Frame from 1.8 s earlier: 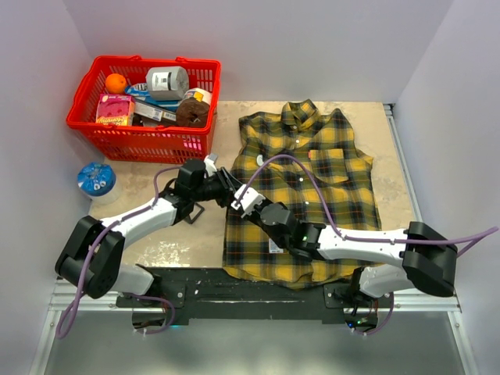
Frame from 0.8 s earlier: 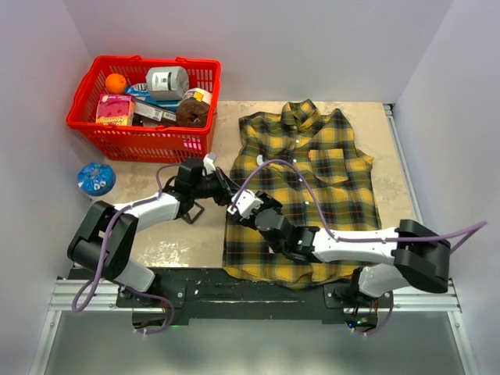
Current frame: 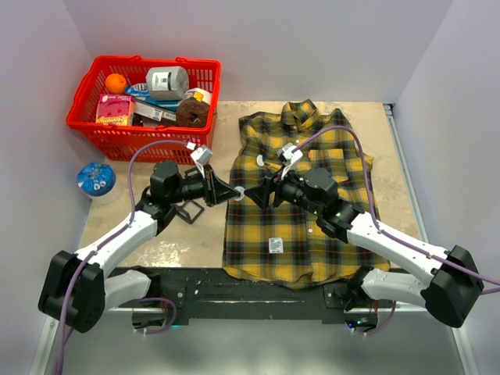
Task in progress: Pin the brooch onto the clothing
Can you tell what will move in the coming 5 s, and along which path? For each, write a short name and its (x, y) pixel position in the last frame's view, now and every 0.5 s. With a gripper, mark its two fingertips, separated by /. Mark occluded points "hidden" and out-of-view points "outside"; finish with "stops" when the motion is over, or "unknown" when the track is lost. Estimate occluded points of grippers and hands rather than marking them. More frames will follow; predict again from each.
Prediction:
round silver-pink brooch: (239, 193) (241, 199) (241, 200) (242, 197) (245, 199) (244, 204) (244, 202) stops
robot's left gripper: (239, 192)/(239, 192) (242, 198)/(242, 198) (242, 198)/(242, 198) (241, 193)/(242, 202) (240, 197)/(241, 204) (241, 201)/(241, 201) stops
robot's right gripper: (245, 191)/(257, 181) (246, 192)/(251, 187) (243, 195)/(245, 192) (243, 195)/(243, 195) (250, 194)/(250, 194) (247, 201)/(247, 201) (246, 196)/(246, 196) stops

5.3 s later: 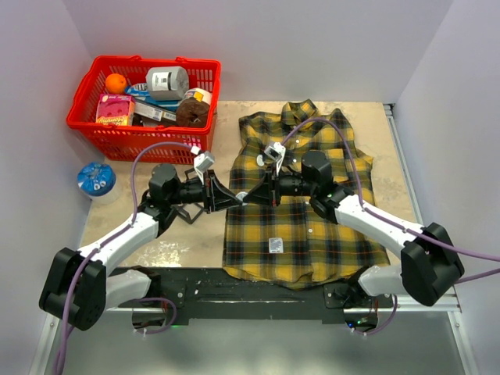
round silver-pink brooch: (242, 198) (240, 196) (233, 185) (242, 174) (251, 170) (251, 173) (254, 171) (258, 168) stops
robot's left gripper: (242, 202)/(242, 202) (242, 201)/(242, 201) (232, 190)/(233, 191) (248, 168)/(248, 168) (250, 175)/(251, 175) (250, 177)/(251, 177) (254, 174)/(254, 174) (257, 174)/(258, 174) stops
robot's right gripper: (243, 199)/(243, 199) (242, 202)/(245, 197) (249, 191)/(259, 180) (258, 170)/(271, 164) (268, 175)/(278, 172) (267, 170)/(275, 168) (270, 172)/(274, 171) (273, 171)/(273, 171) (269, 170)/(269, 170) (266, 172)/(266, 172) (263, 176)/(263, 176)

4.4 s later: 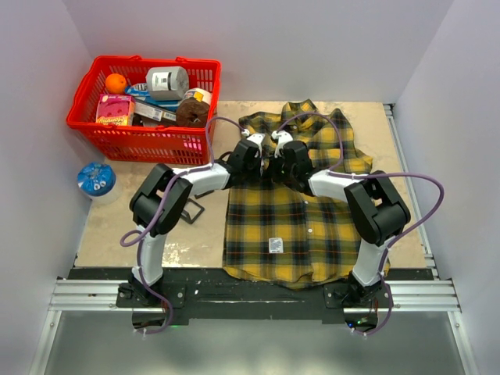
round silver-pink brooch: (261, 169) (261, 169) (261, 169) (260, 169) (260, 169) (261, 169) (262, 170) (264, 174) (265, 180) stops
robot's left gripper: (258, 175)/(258, 175) (258, 175)/(259, 175) (260, 176)/(260, 176) (260, 179)/(260, 179) (260, 175)/(261, 175) (262, 174)/(262, 174) (262, 175)/(263, 175) (262, 179)/(263, 179) (265, 185)/(265, 185) stops
robot's right gripper: (266, 172)/(266, 172) (264, 175)/(264, 175) (263, 178)/(263, 178) (262, 179)/(262, 179) (262, 178)/(262, 178) (260, 179)/(270, 175) (275, 158)/(289, 154) (272, 172)/(282, 169) (269, 177)/(276, 175) (269, 181)/(275, 180) (267, 182)/(273, 180)

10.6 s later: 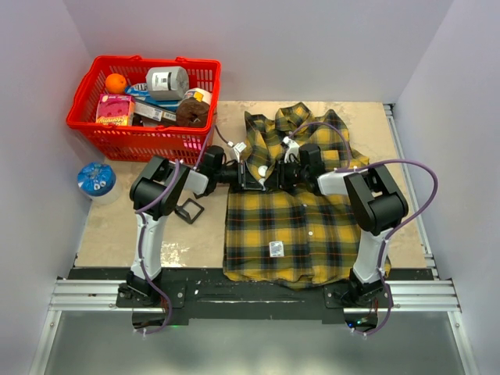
robot's left gripper: (263, 187)/(263, 187) (262, 187)/(263, 187) (262, 186)/(262, 186) (261, 185)/(261, 185) (261, 185)/(261, 185) (261, 184)/(261, 184) (260, 184)/(260, 184) (258, 185)/(259, 185) (251, 184)/(259, 185) (246, 173)/(260, 178) (244, 166)/(259, 171)
robot's right gripper: (264, 184)/(267, 183) (264, 183)/(267, 183) (263, 182)/(266, 182) (262, 182)/(265, 181) (262, 181)/(265, 180) (261, 180)/(265, 180) (261, 180)/(264, 180) (259, 180)/(265, 179) (265, 180)/(275, 178) (289, 152)/(306, 148) (345, 152)/(363, 157)

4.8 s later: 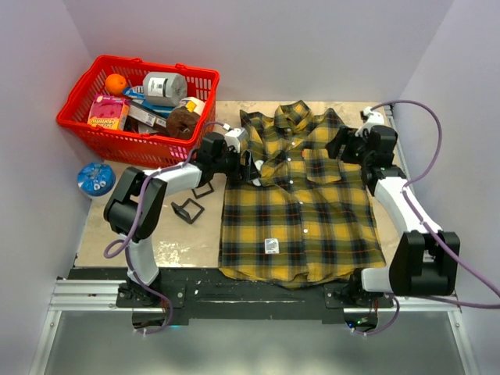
round silver-pink brooch: (256, 181) (256, 180) (256, 180) (256, 178) (257, 175) (262, 174) (264, 174) (264, 174) (264, 174) (265, 171) (270, 162)
round green-orange brooch: (259, 166) (259, 166) (259, 166) (257, 165) (256, 163) (262, 162) (266, 162) (266, 162) (266, 162) (268, 159) (272, 149)
robot's left gripper: (244, 169)/(259, 174) (251, 153)/(268, 161) (237, 150)/(256, 158) (232, 157)/(249, 163) (241, 166)/(241, 166) (238, 165)/(238, 165) (235, 162)/(241, 164) (234, 144)/(248, 148) (239, 148)/(245, 150) (242, 148)/(242, 148) (246, 138)/(246, 138)
robot's right gripper: (328, 146)/(346, 148) (361, 155)/(379, 162) (360, 163)/(376, 171) (357, 164)/(369, 170) (360, 166)/(360, 166) (366, 166)/(366, 166) (366, 161)/(376, 166) (356, 132)/(373, 137) (345, 147)/(355, 149) (353, 145)/(353, 145) (357, 139)/(357, 139)

